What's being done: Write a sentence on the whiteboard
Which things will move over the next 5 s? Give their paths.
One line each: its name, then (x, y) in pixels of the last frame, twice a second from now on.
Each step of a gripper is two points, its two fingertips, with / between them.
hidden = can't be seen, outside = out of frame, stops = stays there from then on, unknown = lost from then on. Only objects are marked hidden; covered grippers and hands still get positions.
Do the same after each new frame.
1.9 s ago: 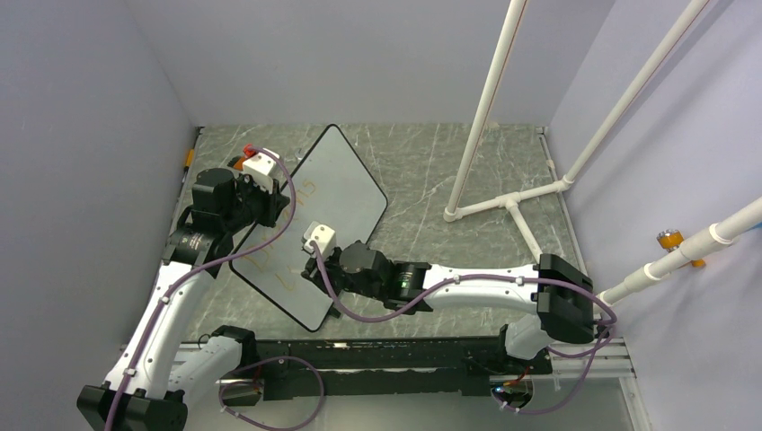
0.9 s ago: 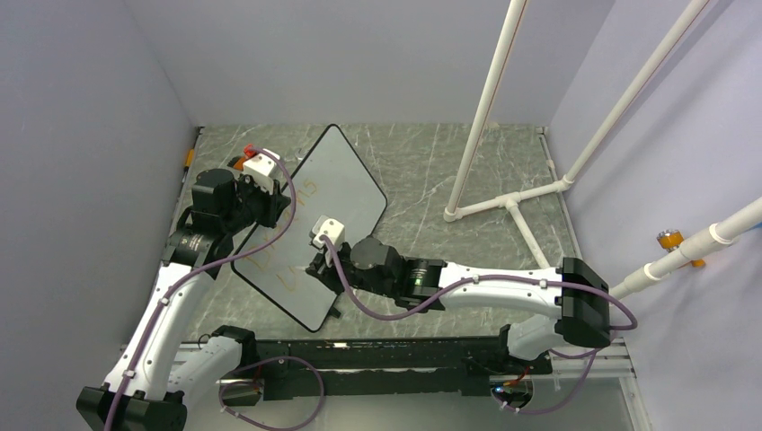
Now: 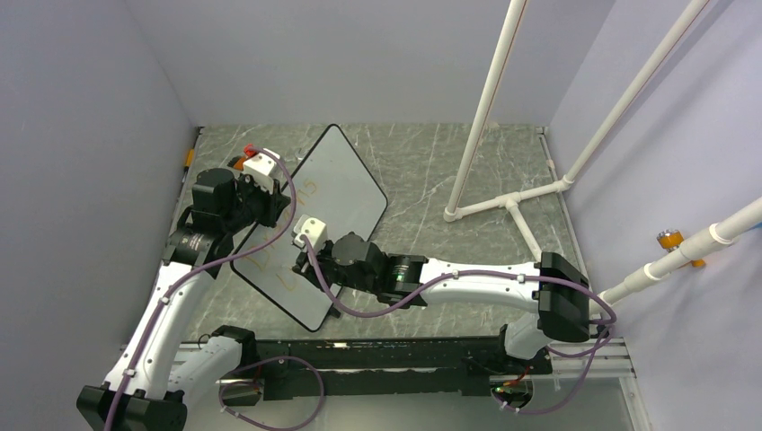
white marker pen: (302, 269) (306, 266) (314, 256) (322, 249) (316, 253) (314, 255) (315, 260) (316, 264) (315, 255) (320, 260) (326, 268)
robot's right gripper: (294, 267)/(296, 263) (298, 263)/(300, 260) (308, 254)/(311, 251) (314, 248)/(317, 245) (308, 252)/(310, 249) (305, 255)/(307, 251) (306, 262)/(308, 258) (309, 262)/(312, 258) (306, 250)/(308, 247) (310, 256)/(313, 253) (320, 267)/(322, 264)

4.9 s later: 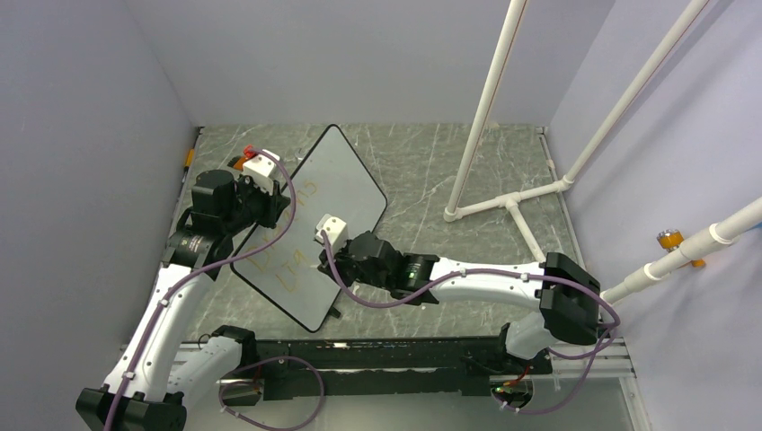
white marker pen: (326, 268) (327, 269) (319, 266) (320, 258) (316, 245) (316, 240) (320, 247) (324, 251) (324, 251) (318, 246) (318, 241)
robot's right gripper: (319, 266)/(321, 263) (320, 269)/(322, 265) (312, 264)/(314, 261) (314, 257)/(317, 253) (308, 241)/(311, 238) (308, 238)/(311, 235) (312, 244)/(314, 241) (316, 249)/(319, 246) (316, 250)/(319, 247) (310, 243)/(313, 240) (311, 240)/(314, 236)

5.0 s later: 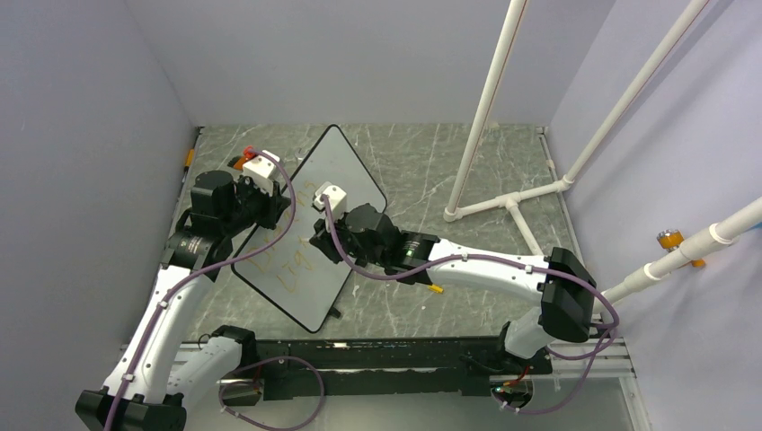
white marker pen: (318, 240) (320, 239) (325, 242) (329, 240) (330, 235) (326, 233) (328, 228) (330, 221) (329, 218) (326, 214) (322, 215)
robot's right gripper: (311, 239)/(314, 236) (313, 236)/(316, 233) (319, 243)/(322, 240) (322, 243)/(325, 240) (327, 233)/(329, 230) (319, 232)/(322, 229) (323, 226)/(326, 223) (322, 221)/(325, 218) (323, 218)/(326, 215) (318, 212)/(320, 209) (315, 216)/(317, 213)

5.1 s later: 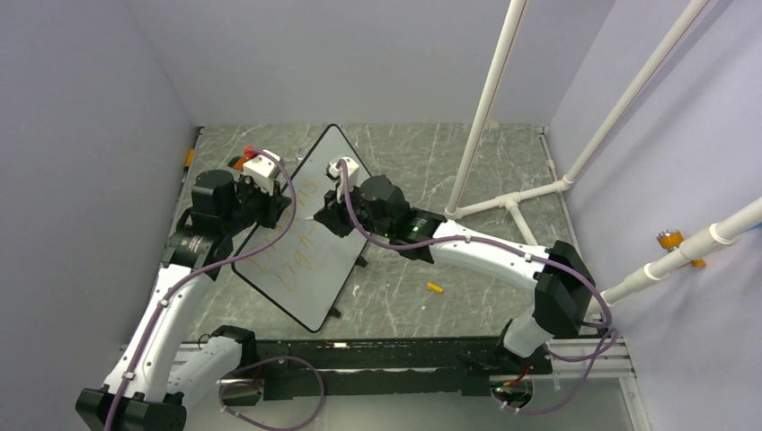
white marker pen: (321, 215) (327, 225) (333, 234) (334, 231) (337, 219) (350, 208) (351, 198) (341, 198) (341, 201) (348, 213) (356, 222)
robot's right gripper: (315, 216)/(317, 214) (320, 227)/(322, 224) (327, 236)/(329, 233) (329, 232)/(331, 230) (327, 219)/(329, 216) (347, 204)/(350, 201) (342, 197)/(345, 195) (336, 198)/(338, 196) (334, 198)/(336, 196) (341, 212)/(343, 210) (352, 227)/(355, 225)

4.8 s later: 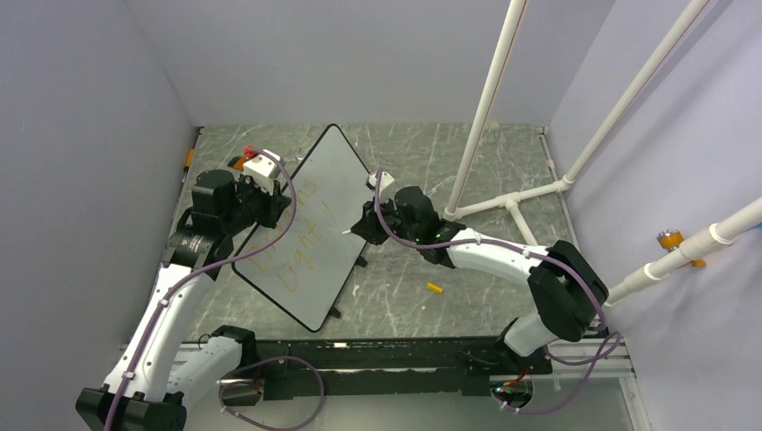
white marker pen: (357, 229) (352, 211) (342, 199) (339, 196) (339, 195) (341, 193) (347, 201) (353, 196) (358, 191) (355, 188) (352, 190)
robot's right gripper: (352, 228)/(354, 226) (345, 206)/(348, 204) (337, 200)/(340, 198) (334, 197)/(337, 195) (334, 195)/(337, 193) (336, 193)/(339, 191) (341, 202)/(344, 200) (340, 207)/(342, 205) (353, 192)/(356, 190) (349, 189)/(352, 187) (345, 191)/(348, 189)

